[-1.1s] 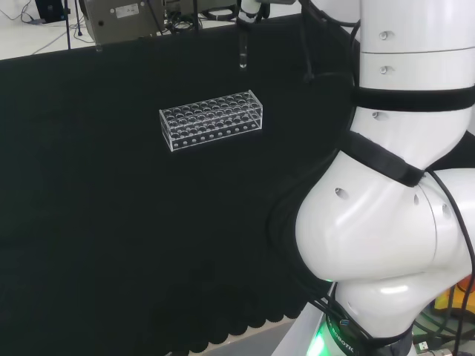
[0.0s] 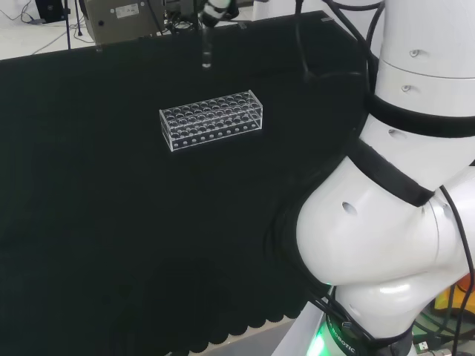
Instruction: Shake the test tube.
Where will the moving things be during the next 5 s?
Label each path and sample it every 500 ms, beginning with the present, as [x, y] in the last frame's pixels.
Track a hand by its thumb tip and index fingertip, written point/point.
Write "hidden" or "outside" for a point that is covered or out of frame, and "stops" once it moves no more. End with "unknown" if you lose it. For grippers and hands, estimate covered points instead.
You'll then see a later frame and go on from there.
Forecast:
clear glass test tube: [207, 41] [178, 39] [217, 38] [286, 26] [283, 22] [226, 31] [176, 37] [195, 41] [250, 36] [291, 27] [270, 40]
black and white robot hand: [207, 23]/[210, 16] [178, 21]/[181, 14] [215, 20]/[218, 13] [283, 10]/[285, 4] [280, 6]/[283, 2] [225, 14]/[228, 8] [176, 20]/[180, 13] [193, 23]/[197, 15] [247, 19]/[250, 12] [287, 12]/[290, 4] [268, 23]/[271, 16]

